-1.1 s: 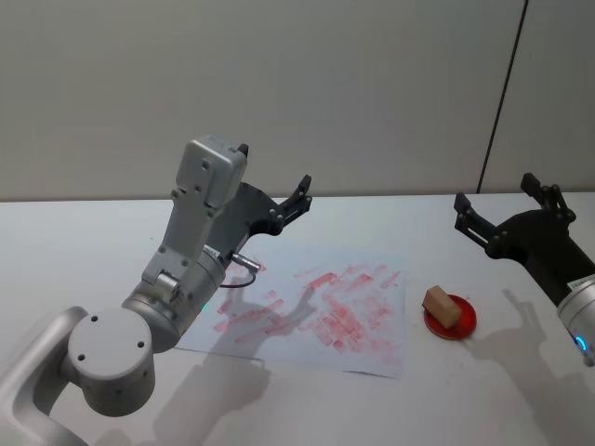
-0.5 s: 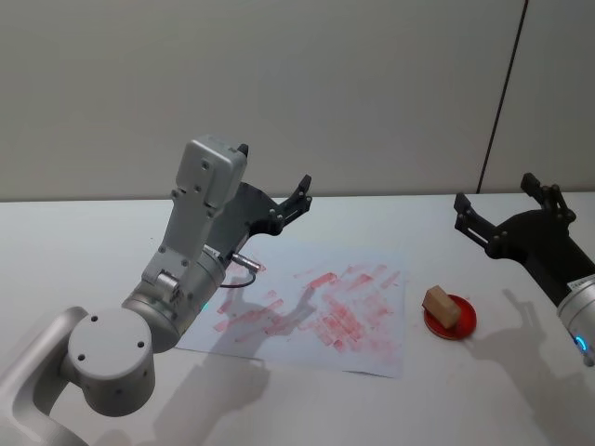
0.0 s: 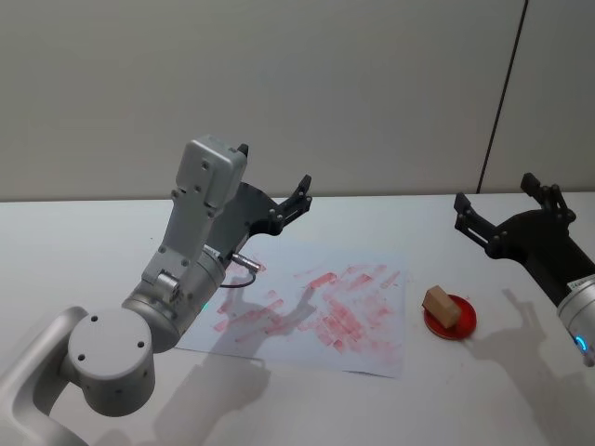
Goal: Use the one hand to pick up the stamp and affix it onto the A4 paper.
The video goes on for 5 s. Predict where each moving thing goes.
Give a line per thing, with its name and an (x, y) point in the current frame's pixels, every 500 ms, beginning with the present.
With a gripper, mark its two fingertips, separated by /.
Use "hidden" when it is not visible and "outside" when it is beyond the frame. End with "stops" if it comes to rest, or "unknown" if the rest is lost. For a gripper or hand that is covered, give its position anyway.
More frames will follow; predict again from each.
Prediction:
wooden stamp: (442, 307) (442, 307) (442, 307) (442, 307) (442, 307) (442, 307) (442, 306) (437, 294) (426, 264) (395, 271) (376, 284)
robot's right gripper: (462, 208)/(524, 190) (464, 214)/(525, 196) (477, 257)/(536, 239) (465, 298)/(520, 278) (441, 313)/(492, 292) (424, 318)/(473, 296) (424, 313)/(455, 299) (433, 309)/(444, 304) (421, 272)/(433, 267) (382, 263)/(393, 256) (357, 315)/(367, 307)

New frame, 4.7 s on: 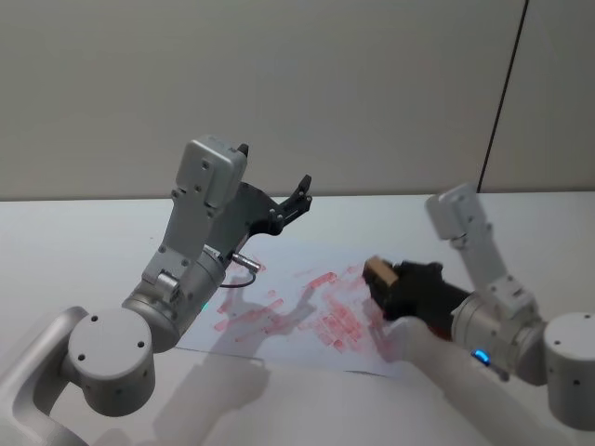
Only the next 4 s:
wooden stamp: (380, 277) (373, 288) (366, 300) (383, 297) (416, 284) (445, 278) (449, 292) (449, 299) (450, 301)
robot's right gripper: (371, 283)/(382, 276) (351, 321)/(360, 314) (348, 321)/(358, 315) (372, 275)/(383, 269) (414, 268)/(425, 263) (438, 284)/(449, 278) (441, 299)/(452, 293) (436, 306)/(455, 296) (425, 313)/(465, 292)

